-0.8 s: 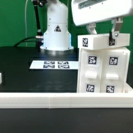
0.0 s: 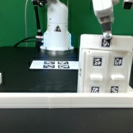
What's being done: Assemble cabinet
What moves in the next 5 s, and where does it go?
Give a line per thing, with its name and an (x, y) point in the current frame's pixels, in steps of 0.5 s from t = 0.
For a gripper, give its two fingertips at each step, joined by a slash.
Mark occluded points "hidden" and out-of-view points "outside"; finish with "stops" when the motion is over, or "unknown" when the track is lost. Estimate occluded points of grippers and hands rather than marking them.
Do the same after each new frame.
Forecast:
gripper: (108, 40)/(108, 39) (110, 33)/(112, 28) (109, 30)/(115, 23) (101, 31)/(123, 22) (96, 32)/(127, 23) (94, 33)/(128, 25) (95, 31)/(125, 26) (99, 31)/(120, 28) (104, 36)/(110, 35) (106, 43)/(105, 41) (104, 42)/(106, 41)

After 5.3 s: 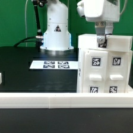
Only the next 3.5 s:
white cabinet top: (106, 43) (107, 43) (109, 43) (107, 43) (103, 42) stops
gripper: (102, 42)/(107, 41) (99, 42)/(112, 41) (96, 42)/(116, 41) (93, 41)/(116, 40) (96, 43)/(118, 42) (98, 44)/(116, 42) (100, 44)/(114, 42) (105, 43)/(107, 42)

